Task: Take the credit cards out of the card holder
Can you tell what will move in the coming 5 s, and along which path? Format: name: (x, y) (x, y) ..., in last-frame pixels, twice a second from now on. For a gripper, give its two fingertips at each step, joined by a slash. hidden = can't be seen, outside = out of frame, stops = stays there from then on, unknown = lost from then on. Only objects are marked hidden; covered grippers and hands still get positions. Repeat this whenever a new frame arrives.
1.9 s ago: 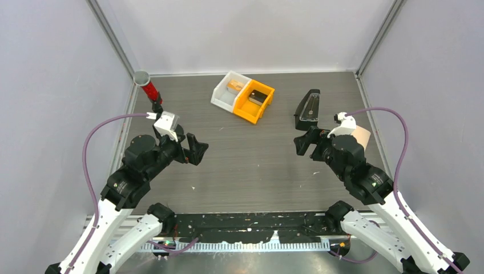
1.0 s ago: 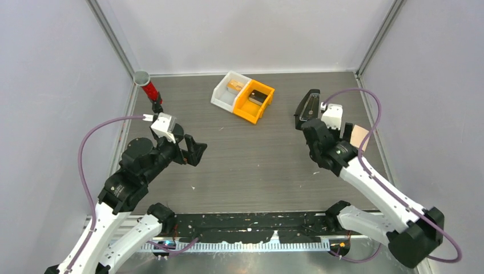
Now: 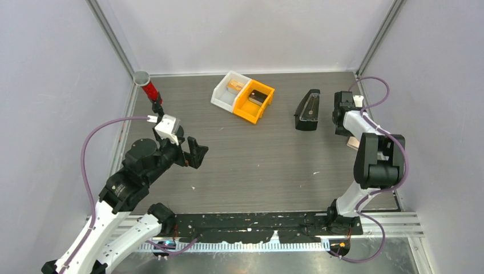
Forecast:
tan card holder: (358, 139) (358, 139) (355, 144) (331, 153) (290, 166) (269, 182) (269, 184) (262, 183) hidden (259, 179) (263, 182)
robot's left gripper: (186, 138)/(208, 146) (180, 136)/(203, 143) (178, 137)/(202, 143) (179, 137)/(202, 145) (181, 143)/(203, 150) (192, 158)/(211, 162) (196, 162)/(215, 164) (193, 162)/(213, 163) (191, 162)/(211, 163) (199, 163)/(218, 165) (209, 163)/(226, 166)
robot's right gripper: (348, 135)/(361, 137) (348, 141)/(354, 142) (349, 143)/(350, 143) (325, 153)/(326, 153) (283, 174)/(283, 174) (263, 192)/(271, 189) (259, 182)/(271, 177) (255, 187)/(266, 180) (265, 180)/(266, 180) (255, 177)/(255, 177) (260, 178)/(260, 178)

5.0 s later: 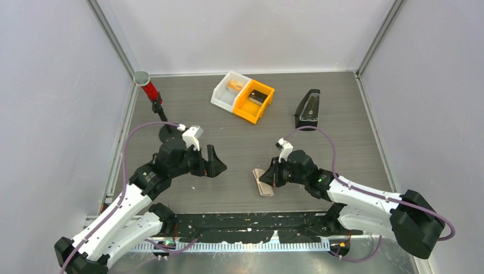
tan card holder: (263, 182) (255, 187) (247, 191) (248, 191) (249, 190) (250, 189) (250, 189) (250, 189) (249, 189) (247, 189) (245, 188)
robot's left gripper: (209, 163)/(226, 166) (210, 164)/(227, 166) (222, 168)/(237, 167) (227, 175)/(239, 172) (225, 175)/(236, 173) (225, 175)/(236, 173) (213, 171)/(226, 170) (207, 175)/(220, 173) (213, 177)/(224, 175) (216, 179)/(226, 176) (221, 179)/(233, 177)
robot's right gripper: (260, 178)/(261, 178) (258, 179)/(259, 179) (247, 186)/(247, 186) (246, 187)/(247, 187) (254, 180)/(254, 180) (263, 170)/(267, 169) (247, 182)/(255, 179) (247, 187)/(256, 184) (251, 186)/(252, 186) (252, 184)/(252, 184) (250, 179)/(250, 179)

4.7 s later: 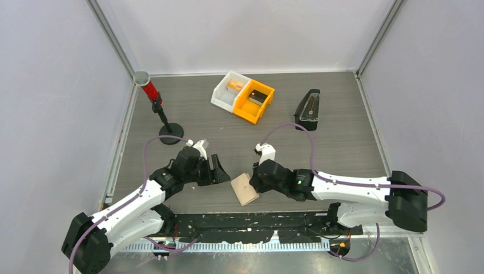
robot's left gripper: (217, 180)/(229, 178) (223, 179)/(236, 177) (227, 179)/(239, 176) (229, 179)/(235, 178) (228, 181)/(233, 180) (228, 183)/(233, 182) (234, 182)/(236, 182) stops
robot's right gripper: (251, 182)/(251, 182) (250, 179)/(250, 179) (249, 179)/(249, 178) (258, 177)/(259, 177) (262, 179)/(263, 179) (265, 179)/(273, 178) (256, 181)/(267, 178) (258, 187)/(269, 186) (256, 186)/(265, 184) (250, 184)/(257, 183) (246, 187)/(249, 186)

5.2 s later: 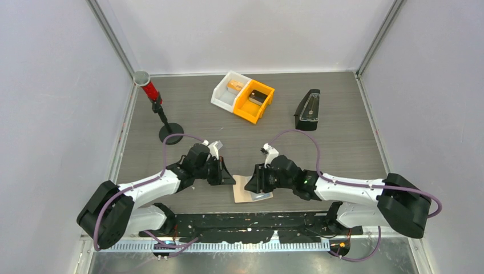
robot's right gripper: (245, 187)/(251, 186) (256, 184)/(266, 182) (258, 187)/(268, 186) (257, 185)/(263, 184) (249, 186)/(254, 185) (248, 188)/(252, 187) (246, 188)/(251, 187) (249, 189)/(254, 188) stops

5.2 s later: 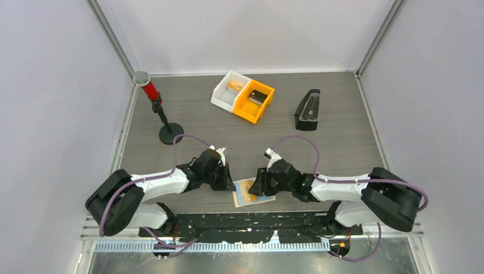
orange credit card: (248, 191) (248, 191) (252, 189) (257, 184) (257, 176) (254, 172) (251, 175) (249, 186) (247, 194) stops
robot's left gripper: (234, 188)/(235, 188) (235, 188)/(236, 188) (235, 188)/(236, 188) (234, 186)/(239, 185) (238, 176)/(246, 176) (244, 172)/(250, 172) (249, 173)/(249, 173) (247, 187)/(247, 187) (246, 191)/(246, 191) stops
robot's right gripper: (249, 191)/(255, 190) (252, 190)/(253, 190) (257, 188)/(257, 188) (263, 183)/(263, 183) (262, 176)/(262, 176) (261, 171)/(261, 171) (260, 175)/(262, 174) (258, 171)/(261, 167) (252, 181)/(253, 178) stops

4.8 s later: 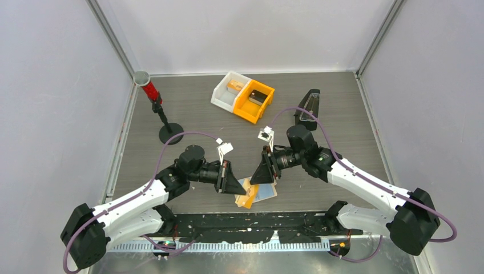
orange credit card: (247, 194) (247, 193) (245, 184) (239, 148) (235, 101) (238, 81) (238, 80) (236, 81) (236, 84) stops
robot's left gripper: (246, 192)/(246, 192) (246, 191)/(246, 191) (239, 182)/(245, 186) (208, 165)/(226, 171) (187, 164)/(209, 168) (183, 167)/(205, 173) stops
robot's right gripper: (251, 182)/(252, 178) (251, 182)/(252, 180) (250, 178)/(250, 178) (243, 141)/(243, 141) (239, 93)/(240, 94) (243, 80)/(243, 80) (242, 79)/(243, 79) (242, 80)/(242, 80) (242, 81)/(242, 81) (242, 79)/(243, 81) (244, 77)/(247, 81)

